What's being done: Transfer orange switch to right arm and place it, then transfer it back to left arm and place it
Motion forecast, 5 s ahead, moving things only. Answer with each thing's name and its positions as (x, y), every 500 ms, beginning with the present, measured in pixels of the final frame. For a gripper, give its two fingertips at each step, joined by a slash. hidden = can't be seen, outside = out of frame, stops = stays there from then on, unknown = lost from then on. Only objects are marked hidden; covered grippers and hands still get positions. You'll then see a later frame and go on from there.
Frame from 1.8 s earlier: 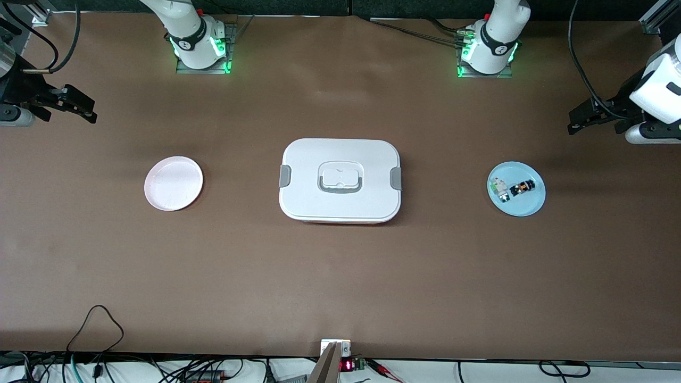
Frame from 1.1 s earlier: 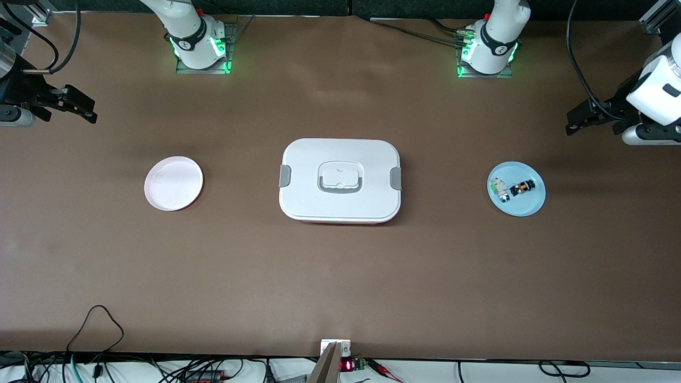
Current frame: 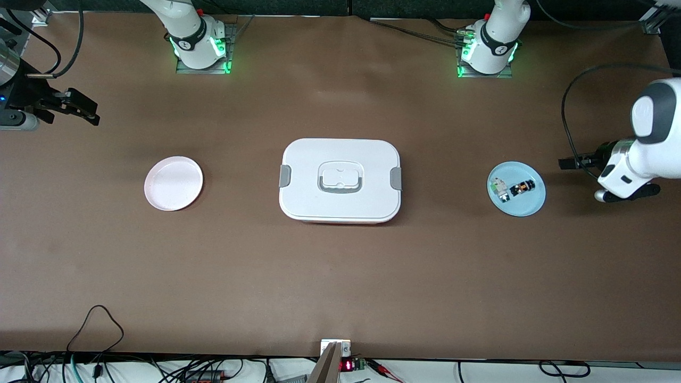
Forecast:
orange and black switch: (522, 188) (522, 188) (522, 188) (522, 188) (521, 189) (521, 189) (516, 181) (505, 170) (446, 155) (387, 142) (333, 150)
robot's left gripper: (561, 163)/(593, 157) (553, 169)/(584, 159) (526, 187)/(552, 175) (517, 193)/(542, 182) (512, 194)/(536, 183) (513, 192)/(531, 185) (521, 184)/(542, 182) (496, 167)/(514, 178) (434, 142)/(441, 157) (382, 140)/(388, 147) (329, 160)/(337, 143)
robot's right gripper: (53, 119)/(95, 121) (54, 119)/(96, 121) (60, 120)/(103, 120) (55, 119)/(99, 120) (58, 120)/(101, 121) (58, 123)/(101, 124) (58, 123)/(100, 124) (56, 123)/(99, 124) (58, 122)/(101, 123) (81, 121)/(118, 119) (123, 123)/(151, 116)

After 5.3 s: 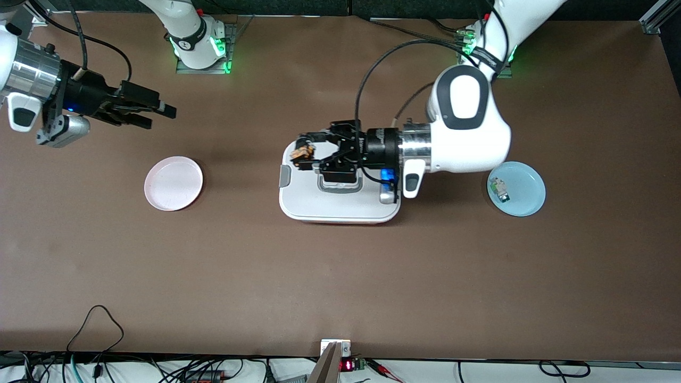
orange and black switch: (302, 154) (275, 147) (271, 142) (269, 140) (268, 139) (267, 139) (266, 143) (265, 142) (265, 142) (246, 149) (228, 156)
robot's left gripper: (300, 163)/(305, 138) (276, 159)/(278, 131) (271, 155)/(272, 125) (269, 153)/(270, 123) (269, 154)/(270, 124) (265, 151)/(266, 121) (266, 156)/(267, 126) (265, 157)/(266, 127) (267, 159)/(270, 123) (286, 166)/(294, 134) (321, 163)/(344, 143)
robot's right gripper: (152, 124)/(175, 113) (189, 130)/(197, 109) (215, 145)/(214, 116) (245, 131)/(237, 99) (260, 142)/(250, 111) (272, 147)/(260, 119) (276, 143)/(270, 127) (274, 142)/(270, 131) (276, 140)/(271, 128) (270, 141)/(267, 128) (233, 153)/(236, 140)

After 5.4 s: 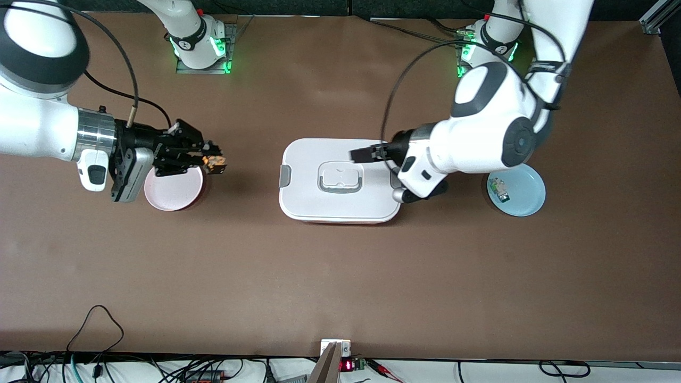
orange and black switch: (214, 162) (189, 169) (165, 177) (151, 181) (158, 178) (164, 174) (168, 172) stops
robot's left gripper: (350, 154)/(380, 149) (406, 150)/(439, 156) (477, 145)/(514, 155) (520, 135)/(561, 140) (552, 108)/(596, 109) (555, 108)/(599, 109) (562, 130)/(606, 131) (559, 123)/(602, 120) (554, 113)/(597, 110) stops
robot's right gripper: (212, 160)/(219, 150) (173, 174)/(183, 165) (154, 181)/(160, 169) (138, 187)/(141, 175) (149, 184)/(150, 173) (161, 179)/(161, 169) (162, 179)/(162, 169) (166, 181)/(166, 172) (169, 184)/(168, 173) (170, 194)/(171, 168) (152, 203)/(159, 171)

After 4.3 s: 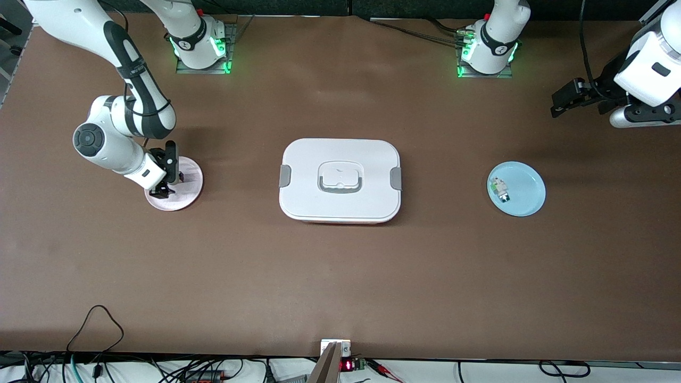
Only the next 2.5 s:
robot's right gripper: (170, 191)/(170, 168) (163, 200)/(167, 169) (138, 201)/(154, 167) (132, 176)/(166, 157) (91, 144)/(132, 139) (35, 121)/(79, 125)

